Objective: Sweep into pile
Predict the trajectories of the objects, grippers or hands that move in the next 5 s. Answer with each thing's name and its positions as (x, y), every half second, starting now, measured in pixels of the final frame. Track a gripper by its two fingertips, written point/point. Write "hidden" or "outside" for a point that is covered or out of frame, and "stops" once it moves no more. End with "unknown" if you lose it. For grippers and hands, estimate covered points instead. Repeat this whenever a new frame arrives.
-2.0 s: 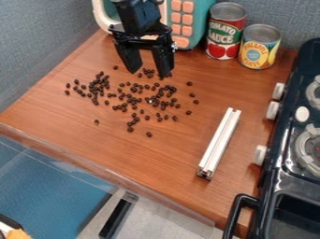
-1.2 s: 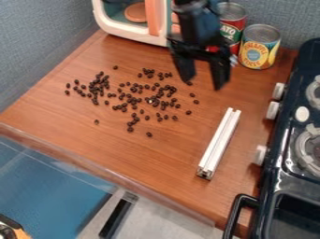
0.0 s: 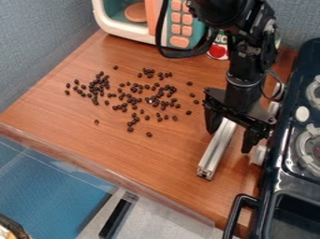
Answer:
silver metal bar: (219, 143) (218, 139) (214, 119) (209, 99) (158, 71) (87, 59) (58, 64) (62, 62) (58, 64) (58, 73) (63, 80)
black robot gripper: (211, 133)/(245, 152) (209, 133)/(241, 152) (206, 114)/(231, 128) (203, 95)/(221, 104) (153, 67)/(169, 74) (81, 55)/(97, 62) (53, 60)/(67, 68) (57, 57)/(71, 66) (51, 61)/(66, 69) (52, 69)/(66, 78) (56, 76)/(70, 85)

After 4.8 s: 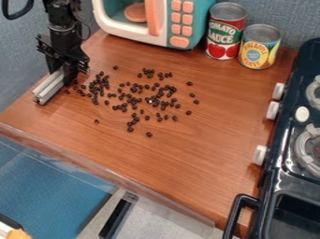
silver metal bar: (61, 80) (67, 81) (80, 84) (101, 87) (127, 90) (154, 93) (143, 81) (123, 66) (96, 65) (86, 89) (92, 104)
dark beans: (135, 96) (136, 96) (138, 96) (144, 98) (153, 102) (163, 106) (170, 109) (177, 113) (181, 115) stops
black robot gripper: (54, 76)/(68, 85) (61, 77)/(75, 86) (73, 80)/(88, 89) (94, 83)/(109, 92) (120, 87)/(135, 95) (146, 90)/(161, 98) (137, 77)/(151, 85) (118, 60)/(133, 68) (89, 59)/(105, 67) (77, 83)/(93, 90) (83, 99)/(99, 105)

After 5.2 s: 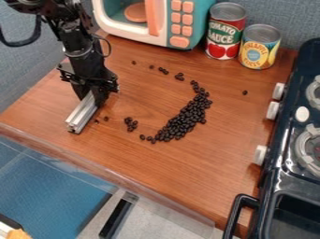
silver metal bar: (93, 105) (113, 109) (139, 111) (146, 99) (142, 78) (136, 61) (120, 57) (103, 53) (94, 61) (112, 65) (149, 69)
dark beans: (181, 115) (181, 115) (182, 116) (186, 118) (192, 122) (197, 125) stops
black robot gripper: (84, 101)/(100, 107) (105, 106)/(121, 111) (132, 109)/(148, 113) (139, 95)/(156, 100) (135, 72)/(153, 78) (129, 54)/(147, 60) (114, 52)/(130, 59) (98, 50)/(112, 58) (87, 57)/(101, 65) (107, 61)/(121, 69) (146, 65)/(157, 73)

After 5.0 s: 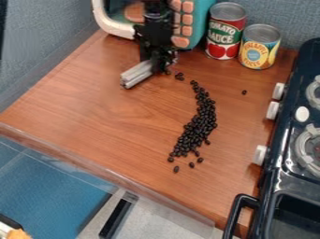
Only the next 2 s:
silver metal bar: (149, 69) (165, 76) (179, 87) (189, 98) (195, 104)
dark beans: (197, 125) (197, 125) (198, 126) (201, 127) (203, 128)
black robot gripper: (146, 65)/(157, 73) (163, 72)/(174, 82) (178, 83)/(187, 95) (188, 94)/(197, 106) (194, 100)/(203, 113)

